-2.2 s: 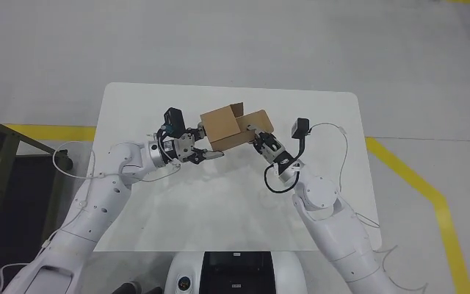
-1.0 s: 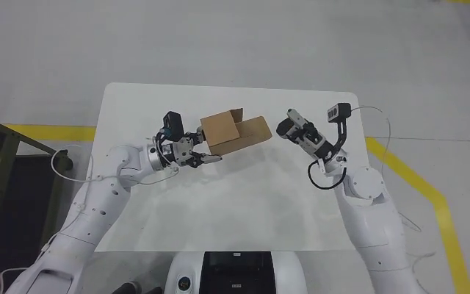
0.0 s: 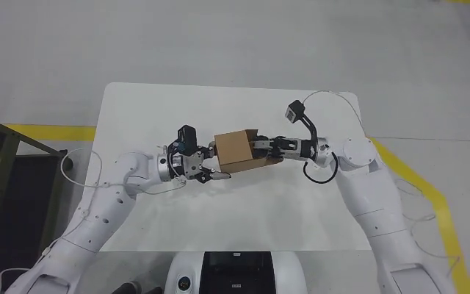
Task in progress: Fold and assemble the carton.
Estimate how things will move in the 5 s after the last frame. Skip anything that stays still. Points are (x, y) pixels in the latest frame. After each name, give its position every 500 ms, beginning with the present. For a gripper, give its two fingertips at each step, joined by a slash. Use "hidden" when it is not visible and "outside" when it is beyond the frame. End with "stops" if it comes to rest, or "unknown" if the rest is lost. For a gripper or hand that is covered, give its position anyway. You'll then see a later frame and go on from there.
robot's right gripper: (253, 145)/(253, 145) (241, 155)/(241, 155) (231, 159)/(231, 159) (222, 161)/(222, 162) (232, 152)/(232, 152) (268, 131)/(267, 139) (276, 137)/(276, 149) (262, 147)/(262, 148) (264, 147)/(264, 147) (261, 150)/(261, 150) (260, 150)/(260, 150)

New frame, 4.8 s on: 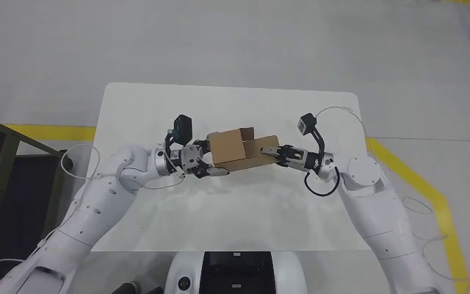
brown cardboard carton: (239, 150) (241, 151) (241, 151) (238, 144) (236, 140) (238, 145) (239, 150) (241, 153) (240, 152) stops
robot's left gripper: (222, 137)/(227, 175) (223, 140)/(228, 173) (223, 141)/(228, 172) (219, 136)/(224, 165) (220, 130)/(227, 160) (223, 136)/(228, 167) (223, 137)/(228, 167) (224, 139)/(229, 170) (224, 140)/(228, 169) stops
robot's right gripper: (261, 150)/(261, 150) (260, 149)/(260, 149) (267, 138)/(266, 152) (298, 127)/(283, 139) (269, 141)/(257, 150) (263, 139)/(249, 151) (271, 132)/(255, 146) (279, 119)/(262, 135) (272, 125)/(253, 141) (266, 133)/(243, 149) (285, 116)/(263, 131)

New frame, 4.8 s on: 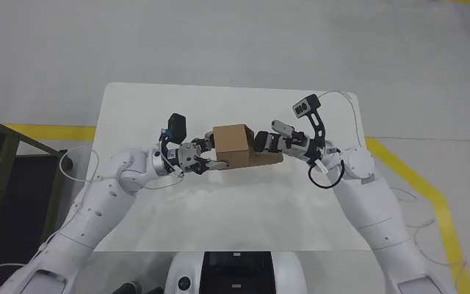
brown cardboard carton: (239, 148) (241, 151) (242, 151) (239, 148) (236, 142) (229, 127) (235, 132) (240, 137) (237, 131) (235, 130) (237, 133)
robot's left gripper: (222, 137)/(228, 166) (223, 139)/(228, 169) (225, 141)/(229, 171) (225, 137)/(229, 167) (219, 131)/(224, 160) (207, 114)/(214, 143) (214, 119)/(221, 150) (221, 125)/(227, 157) (216, 119)/(223, 150) (216, 118)/(222, 150) (219, 123)/(226, 155)
robot's right gripper: (275, 124)/(252, 140) (285, 105)/(266, 122) (277, 114)/(252, 132) (278, 129)/(245, 147) (292, 118)/(259, 134) (311, 111)/(285, 135) (283, 126)/(263, 150) (280, 128)/(260, 149) (291, 119)/(269, 137) (280, 122)/(263, 139) (270, 127)/(258, 140)

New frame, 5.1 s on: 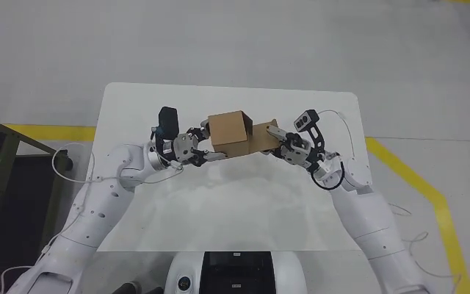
robot's right gripper: (268, 128)/(257, 140) (275, 124)/(263, 134) (277, 119)/(261, 133) (269, 124)/(259, 133) (264, 127)/(257, 136) (263, 128)/(259, 139) (260, 133)/(258, 145) (258, 135)/(257, 144) (254, 133)/(256, 141) stops

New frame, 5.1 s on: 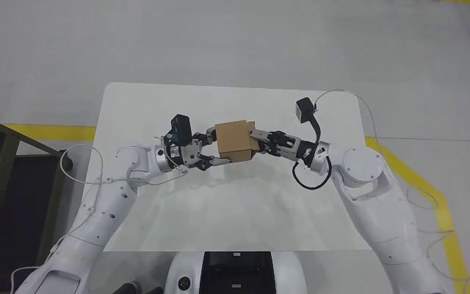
robot's left gripper: (223, 130)/(230, 162) (225, 131)/(232, 163) (225, 132)/(232, 163) (225, 132)/(232, 163) (226, 134)/(233, 165) (223, 134)/(230, 163) (230, 144)/(236, 172) (217, 132)/(227, 169) (196, 114)/(211, 152) (164, 95)/(188, 131) (154, 96)/(178, 128)
robot's right gripper: (251, 132)/(254, 140) (249, 131)/(253, 138) (249, 128)/(254, 137) (250, 124)/(255, 134) (245, 126)/(250, 135) (269, 110)/(271, 124) (286, 110)/(281, 129) (287, 113)/(280, 131) (287, 116)/(286, 130) (296, 117)/(310, 116) (302, 113)/(322, 107)

